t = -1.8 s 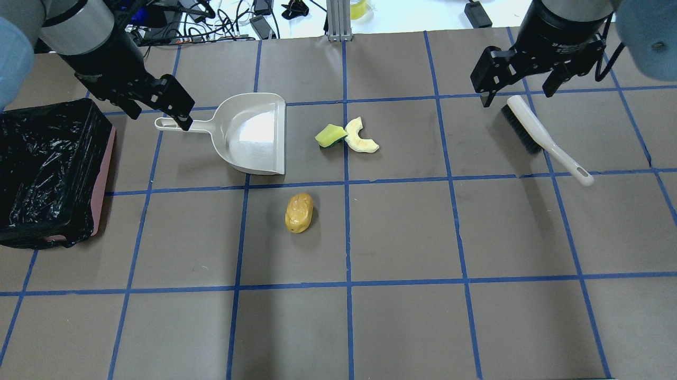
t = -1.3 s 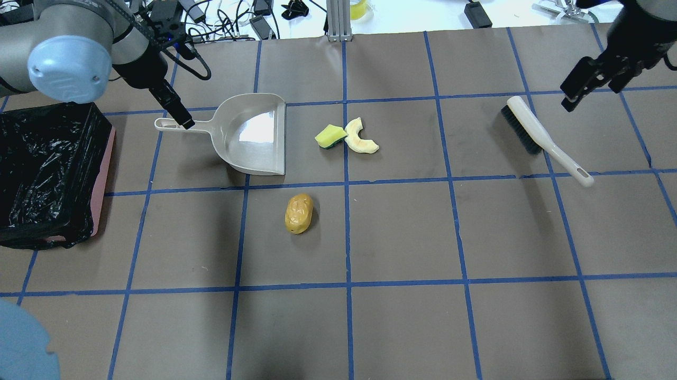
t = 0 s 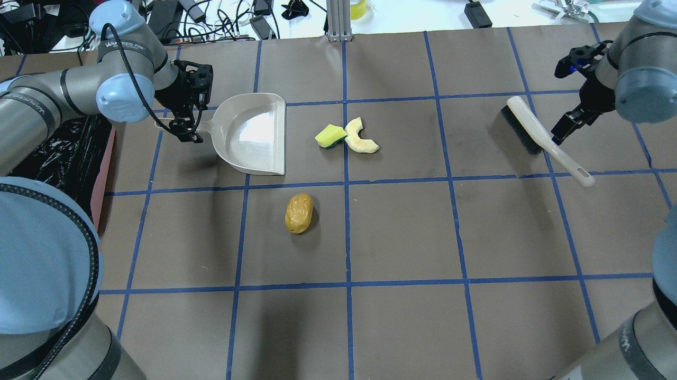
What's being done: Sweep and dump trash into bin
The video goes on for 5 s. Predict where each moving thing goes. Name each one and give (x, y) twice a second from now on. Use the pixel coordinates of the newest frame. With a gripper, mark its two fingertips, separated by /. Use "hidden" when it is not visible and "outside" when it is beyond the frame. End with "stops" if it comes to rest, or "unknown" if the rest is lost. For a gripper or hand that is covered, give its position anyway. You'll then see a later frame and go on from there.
white brush with black bristles: (542, 137) (542, 137) (542, 137) (543, 137) (540, 128) (522, 114) (474, 114) (433, 126) (395, 133) (361, 137) (332, 137)
yellow-green sponge: (330, 135) (330, 135) (330, 135) (330, 135) (330, 135) (330, 135) (330, 135) (330, 135) (328, 135) (319, 134) (297, 131)
robot's left gripper: (205, 113)/(201, 142) (209, 121)/(205, 149) (211, 123)/(208, 151) (212, 129)/(209, 149) (212, 139)/(212, 142) (212, 140)/(212, 143) (213, 141)/(213, 144) (215, 143)/(215, 146) stops
robot's right gripper: (556, 142)/(585, 124) (550, 154)/(580, 139) (549, 166)/(574, 153) (558, 170)/(570, 164) (559, 160)/(568, 157) (530, 145)/(541, 143) (478, 146)/(489, 145) (432, 157)/(443, 156) (394, 169)/(404, 169) (354, 168)/(364, 169) (322, 164)/(332, 167)

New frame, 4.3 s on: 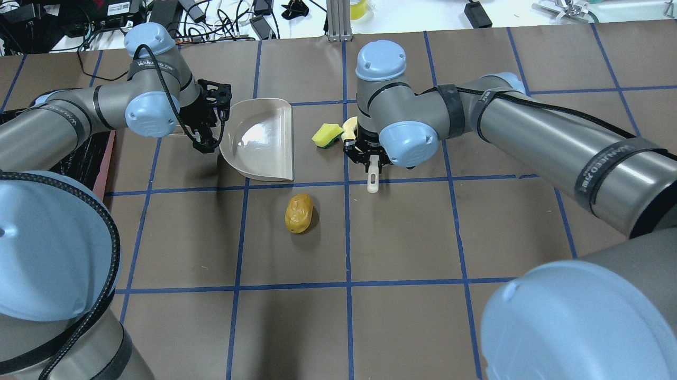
white dustpan: (250, 138) (250, 139) (250, 139) (250, 141) (246, 148) (241, 155) (236, 167) (228, 183) (228, 192) stops
white brush with black bristles: (371, 137) (342, 137) (314, 137) (293, 136) (305, 132) (316, 127) (335, 137) (343, 178) (320, 219) (315, 224) (295, 219)
yellow-green sponge: (327, 135) (305, 132) (283, 129) (264, 128) (255, 136) (246, 143) (239, 155) (230, 170) (228, 181) stops
pale curved peel: (353, 134) hidden hidden hidden hidden hidden (262, 159) (254, 173) (252, 183) (252, 184) hidden
robot's left gripper: (218, 146)/(218, 149) (218, 146)/(217, 149) (218, 146)/(217, 149) (217, 146)/(217, 149) (216, 145)/(216, 148) (211, 153)/(210, 156) (206, 169)/(205, 173) (194, 188)/(193, 192) (194, 200)/(193, 204) stops
robot's right gripper: (369, 170)/(379, 171) (331, 165)/(341, 166) (306, 166)/(316, 169) (271, 168)/(281, 172) (250, 166)/(259, 172) (277, 159)/(287, 164) (329, 168)/(340, 170) (338, 209)/(349, 211) (304, 246)/(316, 249) (304, 258)/(315, 262) (281, 248)/(292, 253)

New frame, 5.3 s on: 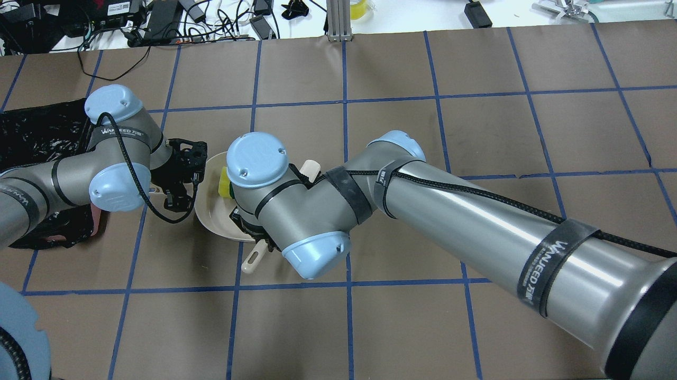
white brush with black bristles: (280, 214) (253, 205) (235, 200) (237, 203) (259, 203) (284, 198) (291, 198) (289, 197) (270, 195) (267, 193) (292, 179)
robot's right gripper: (262, 243)/(272, 249) (231, 234)/(241, 241) (205, 222)/(215, 229) (216, 235)/(226, 241) (249, 239)/(261, 243) (288, 237)/(300, 238) (302, 236)/(313, 235) (289, 229)/(300, 230) (259, 228)/(269, 230) (257, 230)/(268, 232) (289, 218)/(301, 219)

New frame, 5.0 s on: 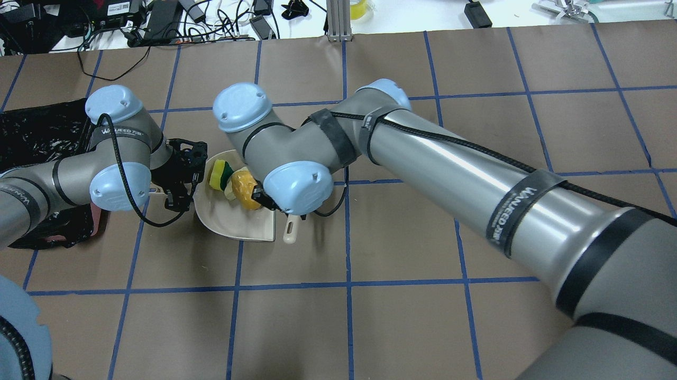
white dustpan: (228, 193) (214, 184) (183, 165) (135, 151) (60, 159) (0, 169) hidden hidden hidden hidden (0, 129)
white brush with black bristles: (293, 178) (371, 136) (472, 108) (524, 115) (537, 122) (537, 125) stops
yellow-green sponge: (220, 175) (207, 167) (176, 148) (126, 135) hidden hidden hidden hidden hidden (50, 164) (50, 164)
pale curved peel: (241, 180) (233, 172) (205, 151) (156, 138) (76, 143) (11, 150) hidden hidden hidden (70, 152) (70, 152)
orange-yellow potato: (248, 188) (235, 178) (206, 157) (157, 143) (76, 150) (8, 160) hidden hidden hidden (49, 197) (51, 195)
robot's left gripper: (195, 201)/(194, 204) (186, 195)/(186, 198) (156, 179)/(156, 182) (107, 168)/(106, 172) (16, 174)/(15, 178) outside outside outside outside outside outside
robot's right gripper: (292, 216)/(303, 217) (373, 167)/(385, 167) (473, 141)/(485, 141) (536, 149)/(548, 148) (544, 154)/(554, 153) (541, 157)/(552, 156) (540, 160)/(551, 159) (533, 160)/(557, 159) (533, 149)/(572, 147) (541, 130)/(584, 126) (519, 101)/(568, 95)

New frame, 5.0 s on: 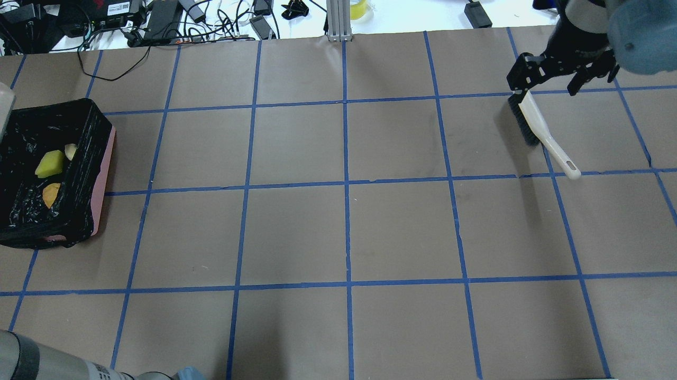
white dustpan: (0, 129) (12, 120) (81, 122) (157, 125) (227, 128) (236, 134) (239, 138) (249, 136) (259, 134) stops
robot's left gripper: outside outside (63, 129)/(62, 132) (155, 133)/(154, 137) (198, 132)/(197, 135) (206, 135)/(205, 138) (209, 139)/(208, 143) (216, 125)/(215, 137) (228, 116)/(228, 130) (225, 118)/(226, 133) (201, 117)/(204, 142)
robot's right gripper: (517, 100)/(566, 93) (485, 88)/(537, 80) (478, 94)/(531, 86) (475, 102)/(528, 94) (475, 102)/(528, 95) stops

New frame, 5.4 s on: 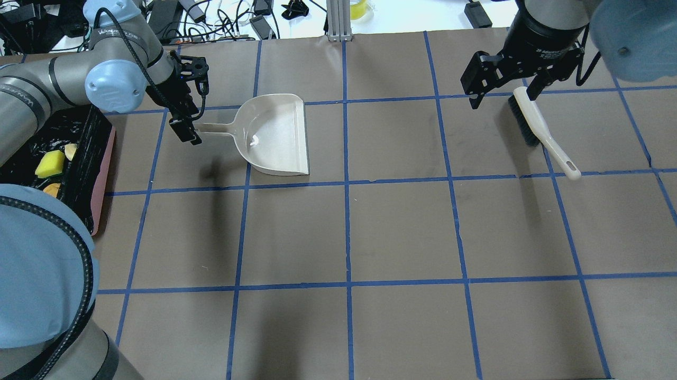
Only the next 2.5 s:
robot's left gripper: (196, 116)/(199, 143) (190, 106)/(202, 132) (191, 106)/(222, 123) (165, 118)/(210, 123) (143, 123)/(195, 124) (141, 124)/(193, 125)

